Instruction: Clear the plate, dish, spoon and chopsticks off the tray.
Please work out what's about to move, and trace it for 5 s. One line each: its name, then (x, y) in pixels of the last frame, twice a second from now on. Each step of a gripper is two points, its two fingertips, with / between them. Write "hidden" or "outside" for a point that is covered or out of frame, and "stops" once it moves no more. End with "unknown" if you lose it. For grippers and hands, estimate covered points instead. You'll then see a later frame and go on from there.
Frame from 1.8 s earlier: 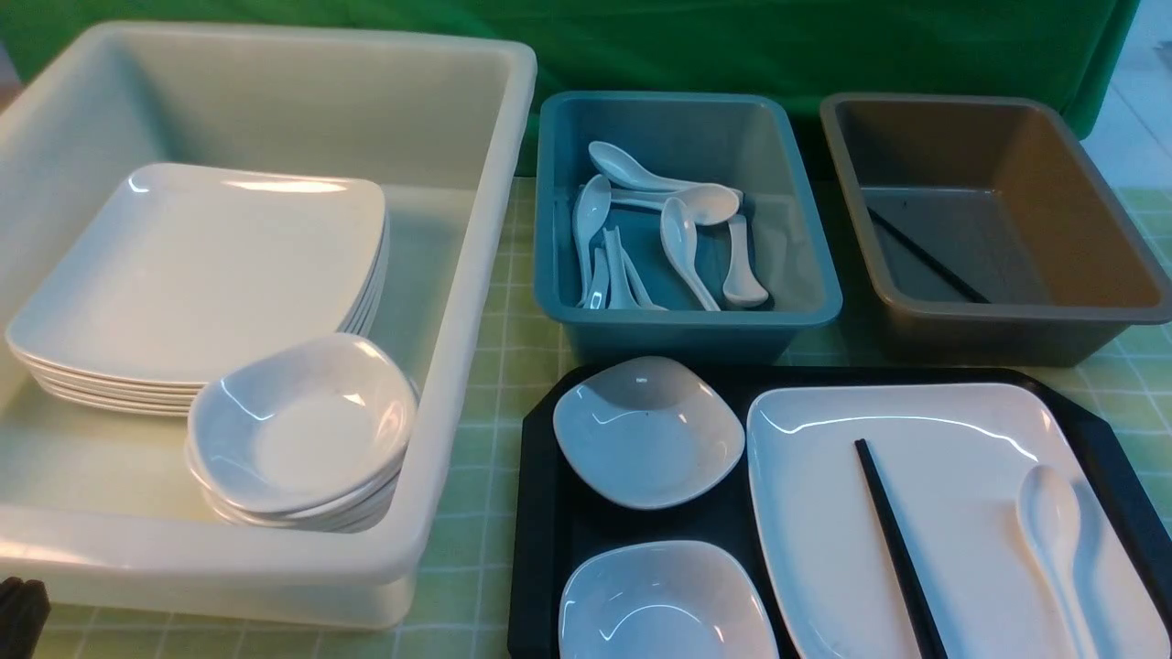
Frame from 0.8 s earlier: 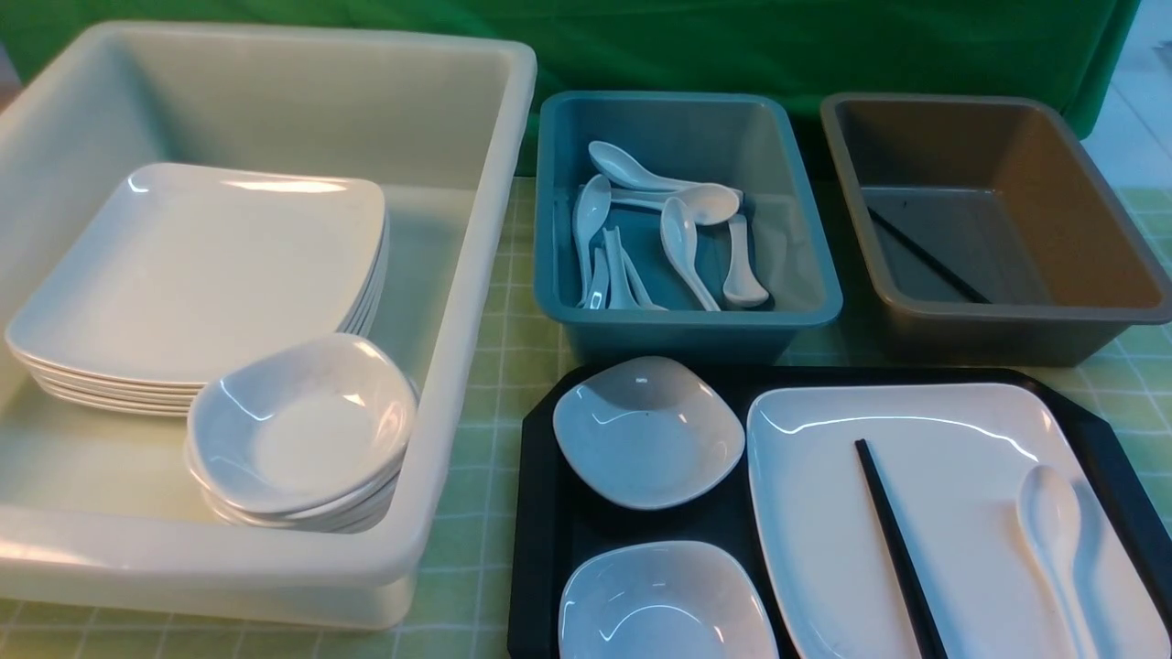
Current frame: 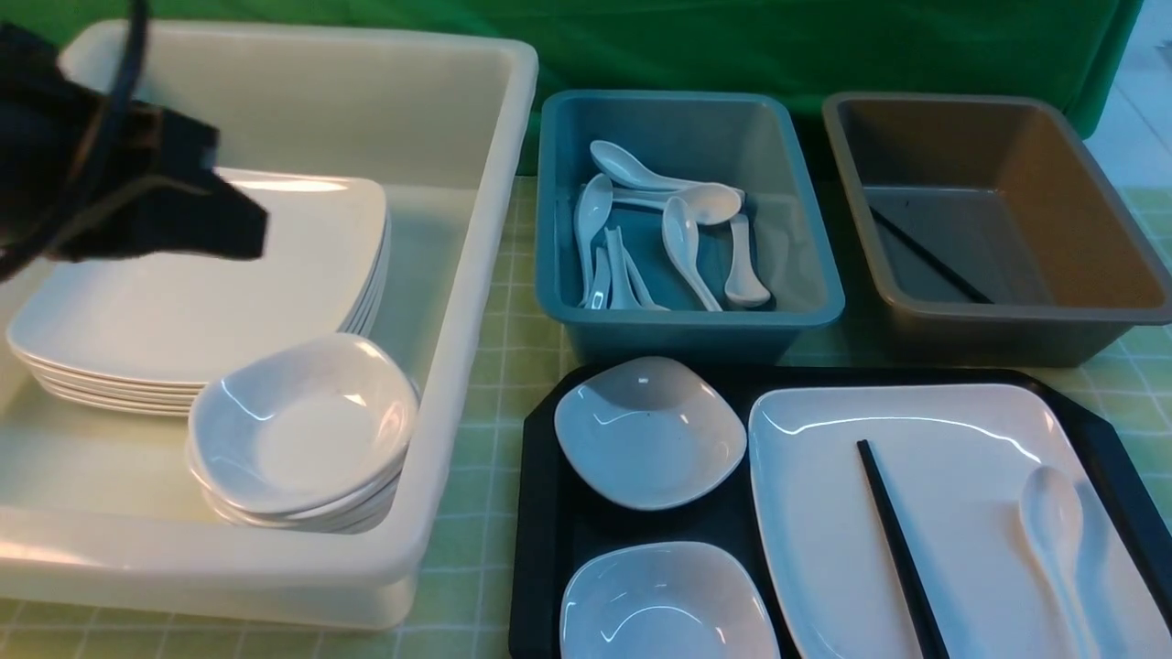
white soup spoon: (1058, 555) (1058, 555) (1060, 543) (1021, 414) (819, 117) (713, 225) hidden hidden hidden hidden hidden
black chopsticks: (903, 556) (903, 556) (904, 557) (908, 558) (908, 558) (908, 558) (908, 558) (920, 562) (938, 538) (967, 399) (997, 261)
robot's left gripper: (250, 227)/(250, 227) (786, 377)/(786, 377) (860, 424)/(860, 424) (817, 319)/(817, 319) (580, 121)/(580, 121) (587, 173)/(587, 173) (712, 376)/(712, 376) (741, 497)/(741, 497) (749, 486)/(749, 486) (780, 441)/(780, 441) (950, 111)/(950, 111)
robot's right gripper: outside (1095, 548)/(1147, 542) (1036, 625)/(1081, 622) (1046, 480)/(1065, 478) (756, 157)/(770, 156) (698, 161)/(745, 162) (963, 404)/(995, 395) (910, 590)/(969, 570) (926, 590)/(943, 584) (949, 522)/(963, 517) (1018, 123)/(1033, 120)

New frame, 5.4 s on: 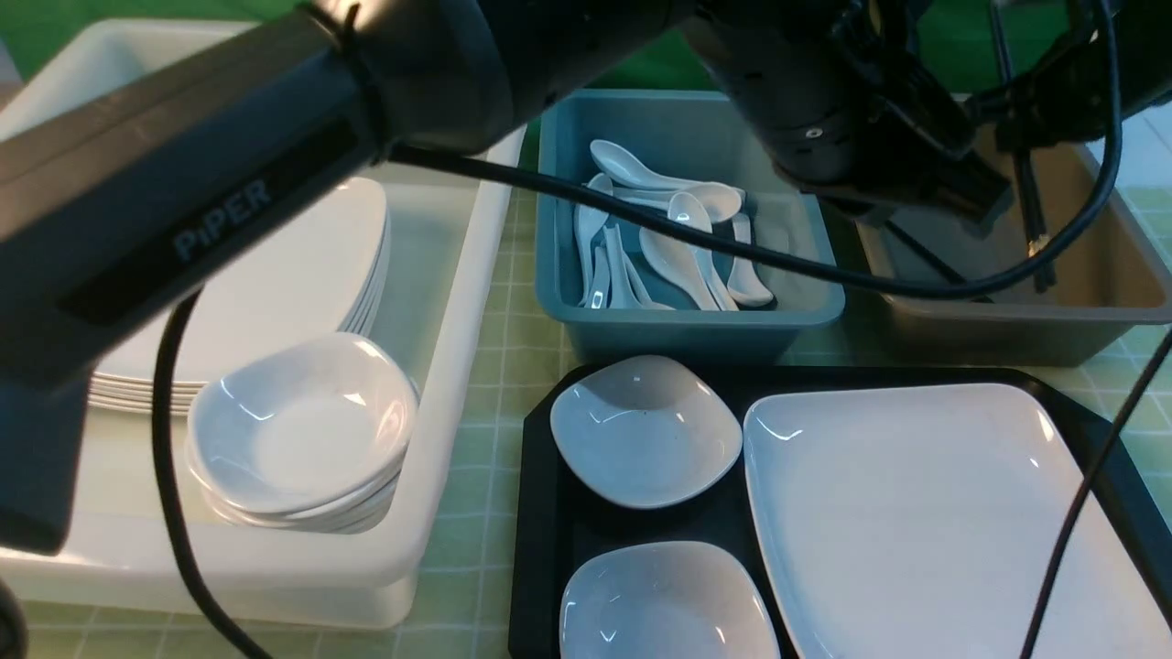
black chopsticks: (1020, 150) (921, 253) stops
small white dish: (667, 615) (667, 615) (667, 615) (667, 615) (667, 615) (667, 615) (679, 624) (727, 531) (478, 196) (304, 395) (293, 414)
robot's left gripper: (888, 198)/(888, 198) (829, 271)/(829, 271) (701, 490)/(701, 490) (613, 535)/(615, 536) (596, 516)/(641, 561) (595, 577)/(632, 612) (619, 600)/(628, 607) (659, 470)/(663, 472) (253, 124)/(257, 122) (230, 420)/(234, 417) (114, 423)/(197, 376)
robot's right gripper: (1003, 145)/(1016, 144) (1054, 117)/(1071, 115) (1077, 368)/(1078, 367) (971, 656)/(972, 656) (954, 597)/(954, 597) (953, 592)/(953, 592) (953, 588)/(953, 588) (979, 486)/(980, 486) (723, 185)/(723, 184) (480, 311)/(480, 311) (558, 302)/(558, 302)

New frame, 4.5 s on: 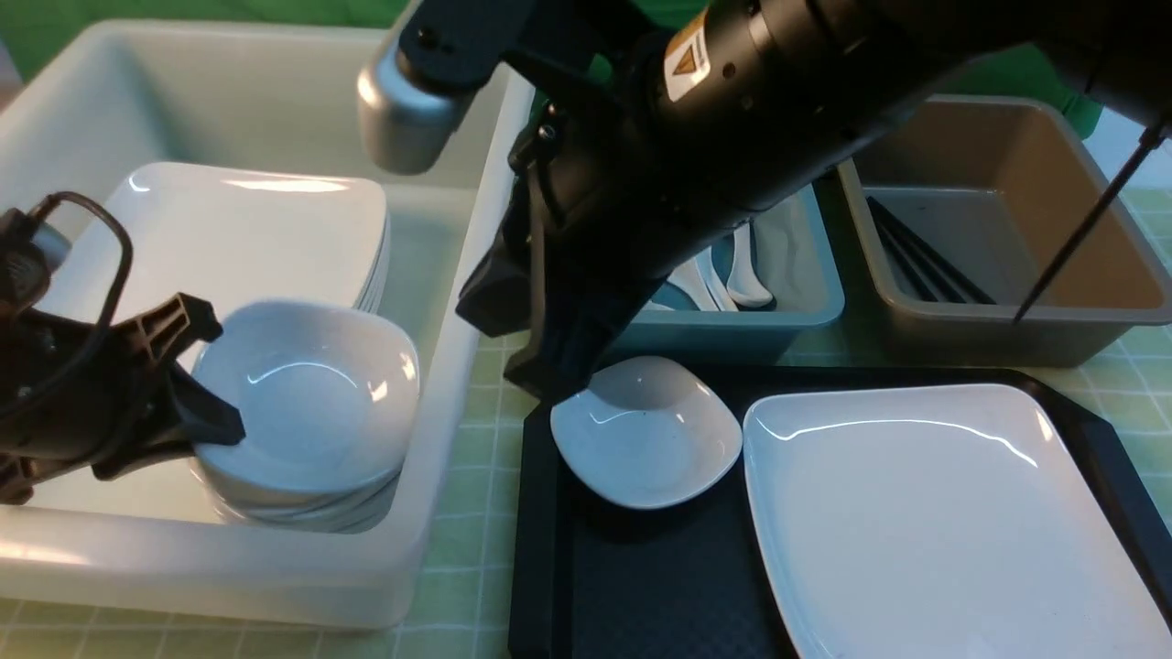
small white dish: (304, 395) (293, 414) stops
small white dish: (645, 432) (645, 432) (645, 432) (645, 432) (645, 432) (645, 432) (645, 431) (643, 439) (597, 473) (387, 385) (231, 329)
robot's left gripper: (230, 420)/(234, 417) (114, 423)/(197, 376) (494, 318)/(495, 318) (671, 442)/(684, 448) (667, 423)/(708, 463) (660, 460)/(691, 503) (657, 476)/(684, 520) (673, 485)/(682, 499) (707, 506)/(710, 508) (615, 194)/(620, 196) (326, 295)/(330, 296)
robot's right gripper: (480, 311)/(480, 311) (558, 302)/(558, 302) (1059, 159)/(1059, 159) (1124, 234)/(1124, 234) (1123, 234)/(1123, 234) (1123, 234)/(1123, 234) (1120, 233)/(1121, 233) (1120, 233)/(1120, 233) (1119, 234)/(1120, 234) (1088, 218)/(1088, 217) (630, 283)/(631, 283)

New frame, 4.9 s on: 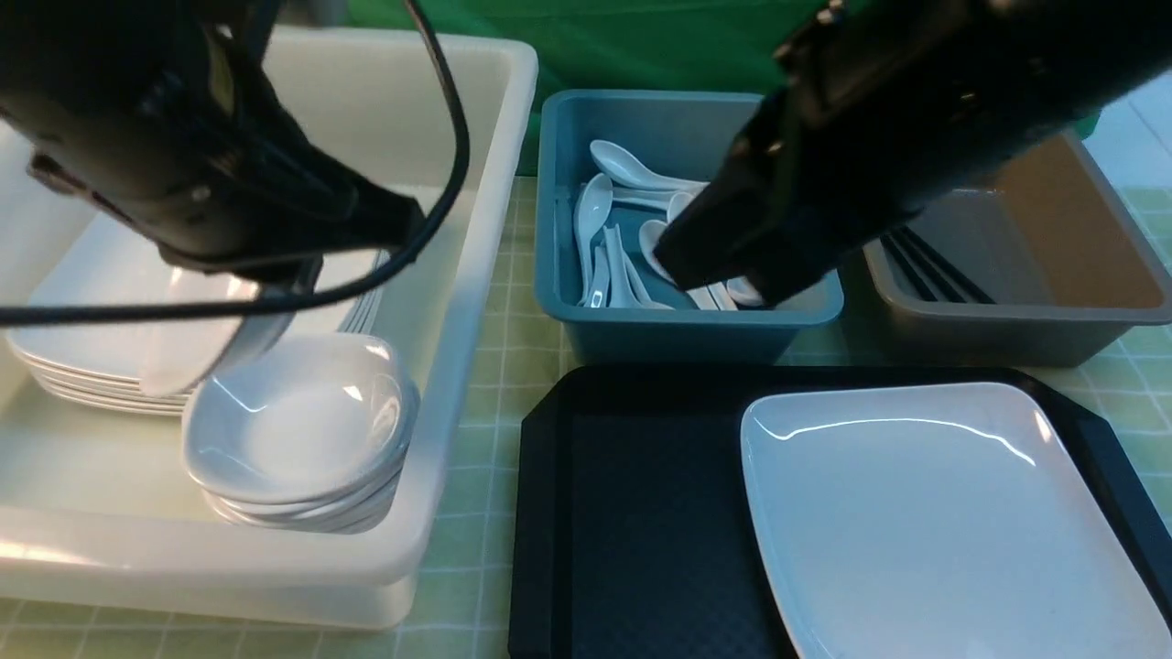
small white dish: (220, 315) (277, 385) (293, 412) stops
white square plate: (950, 536) (950, 536) (950, 536) (950, 536) (950, 536) (951, 536) (952, 533) (895, 508) (860, 308) (427, 67) (270, 94)
robot's left gripper: (302, 253)/(307, 254) (367, 371)/(380, 374) (357, 290)/(471, 296) (775, 325)/(777, 325) (733, 412)/(806, 418) (759, 428)/(816, 430) (785, 428)/(799, 429) (785, 351)/(788, 352) (788, 140)/(791, 141) outside outside
robot's right gripper: (679, 262)/(680, 261) (630, 300)/(630, 299) (936, 128)/(937, 126) outside outside outside outside outside outside outside outside

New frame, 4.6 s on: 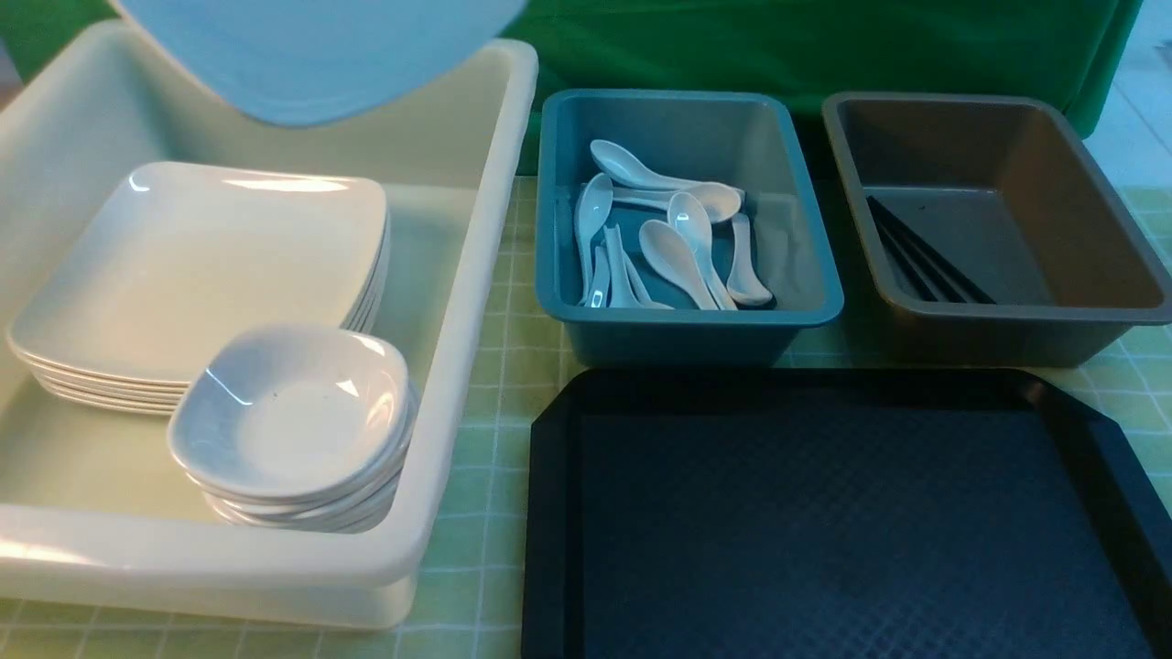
white square plate: (320, 18) (258, 113) (196, 208) (198, 256) stops
robot's left gripper: outside outside outside outside/(22, 238) (37, 137)/(56, 129) outside (10, 399)/(10, 399) (86, 426)/(87, 427) (86, 425)/(86, 425) outside (21, 591)/(21, 591)
robot's right gripper: outside outside (411, 27)/(413, 26) (411, 27)/(413, 26) outside outside outside outside outside outside outside

